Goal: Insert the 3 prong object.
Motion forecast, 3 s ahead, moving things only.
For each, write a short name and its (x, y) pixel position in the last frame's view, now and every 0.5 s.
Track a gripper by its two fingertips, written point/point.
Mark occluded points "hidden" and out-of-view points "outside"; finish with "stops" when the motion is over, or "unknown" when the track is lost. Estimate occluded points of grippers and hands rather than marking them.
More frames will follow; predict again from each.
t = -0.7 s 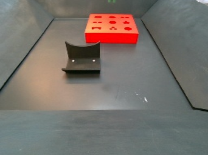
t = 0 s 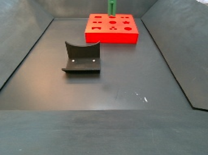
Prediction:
green three-prong peg: (112, 5) (111, 8) (112, 9) (113, 10) (114, 12) (114, 14) (114, 18)
robot gripper: outside outside outside outside outside (108, 5)/(120, 4) (108, 13)/(120, 11)

